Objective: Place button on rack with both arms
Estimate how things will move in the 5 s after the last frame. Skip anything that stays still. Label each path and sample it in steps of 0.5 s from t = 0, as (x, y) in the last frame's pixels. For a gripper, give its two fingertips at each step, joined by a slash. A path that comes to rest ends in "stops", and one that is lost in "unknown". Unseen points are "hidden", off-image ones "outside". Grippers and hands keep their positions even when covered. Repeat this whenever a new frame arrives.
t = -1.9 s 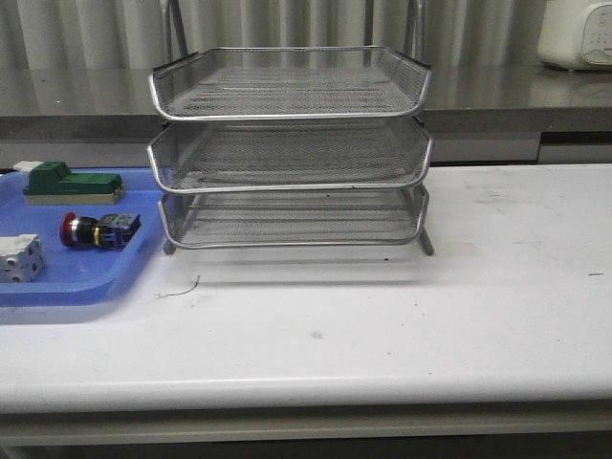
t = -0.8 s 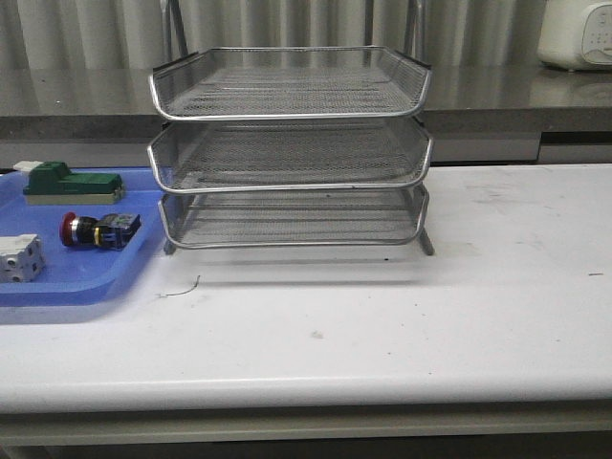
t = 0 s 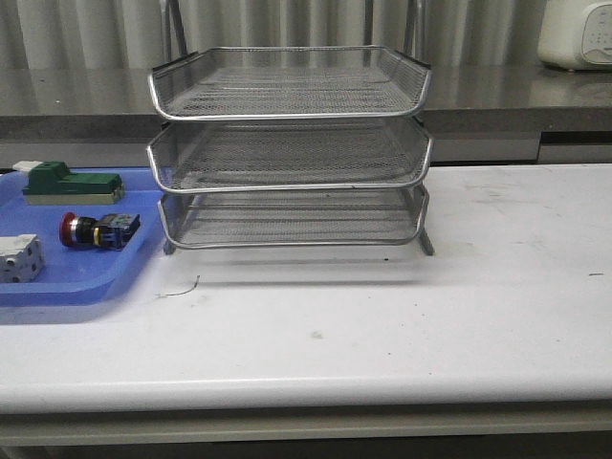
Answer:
silver wire mesh tray: (290, 155) (290, 155) (290, 155) (290, 155) (290, 155) (290, 155) (290, 161) (289, 176) (289, 190) (289, 200) (289, 205)
robot's right gripper: outside outside outside outside (452, 104)/(496, 150) (401, 147)/(428, 176) (401, 165)/(410, 175) (405, 166)/(411, 173) (429, 206)/(436, 213) (457, 246)/(465, 254) (451, 200)/(490, 239)

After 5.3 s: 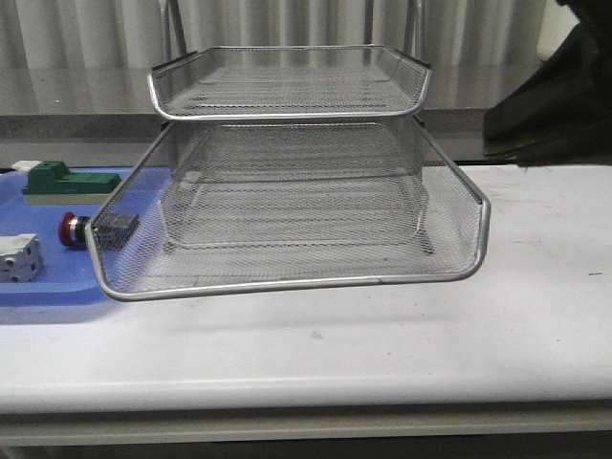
robot's left gripper: outside outside outside outside outside outside outside/(34, 155) (45, 216)/(75, 233) (66, 228)/(93, 245) (82, 226)/(107, 243) (95, 231)/(119, 249)
robot's right gripper: (497, 123)/(521, 148) (607, 61)/(607, 61) outside outside stops

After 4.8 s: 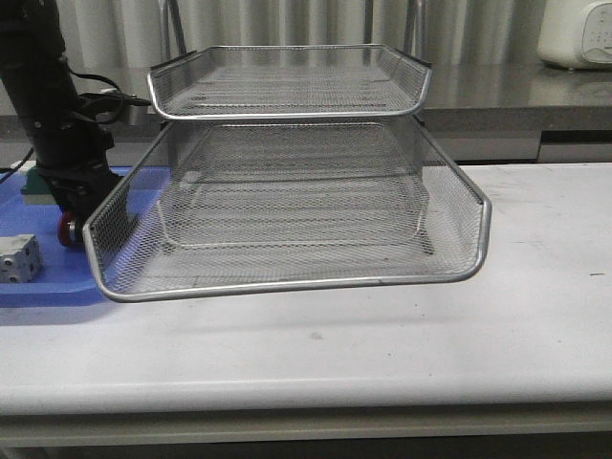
red push button switch: (99, 230) (97, 230) (95, 228) (81, 211) (35, 156) (31, 76) (82, 33) (233, 109) (266, 186) (271, 196) (271, 196)
robot's left gripper: (91, 223)/(116, 240) (97, 234)/(119, 250) (102, 235)/(116, 245) (89, 223)/(102, 231) (37, 167)/(53, 172) outside/(20, 60) (78, 42)/(97, 43) (265, 135)/(285, 143) (282, 205)/(304, 218) (271, 178)/(306, 197) (243, 120)/(254, 126)

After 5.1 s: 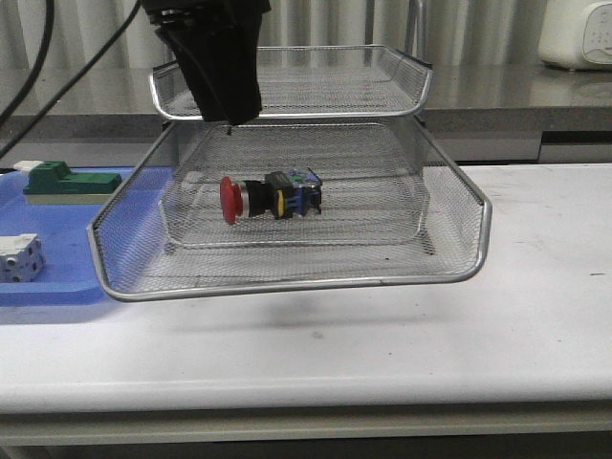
red push button switch: (271, 196) (271, 196) (271, 196) (271, 196) (271, 196) (271, 196) (271, 196) (270, 196) (269, 195) (273, 170) (277, 148)
silver wire mesh tray: (289, 208) (289, 208) (289, 208) (289, 208) (289, 208) (289, 208) (289, 208) (289, 206) (288, 202) (288, 179) (289, 159)
robot's left gripper: (237, 115)/(245, 119) outside outside outside stops
robot's right gripper: outside outside outside outside outside outside (395, 141)/(395, 141) (264, 367)/(264, 367) (256, 347)/(256, 347) (284, 281)/(284, 281) (280, 228)/(280, 228)

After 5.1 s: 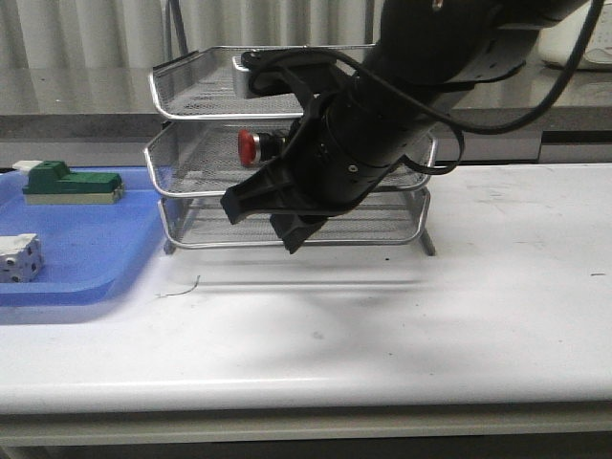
robot's right gripper: (279, 225)/(279, 225) (287, 232)/(287, 232) (425, 110)/(425, 110) outside outside outside stops

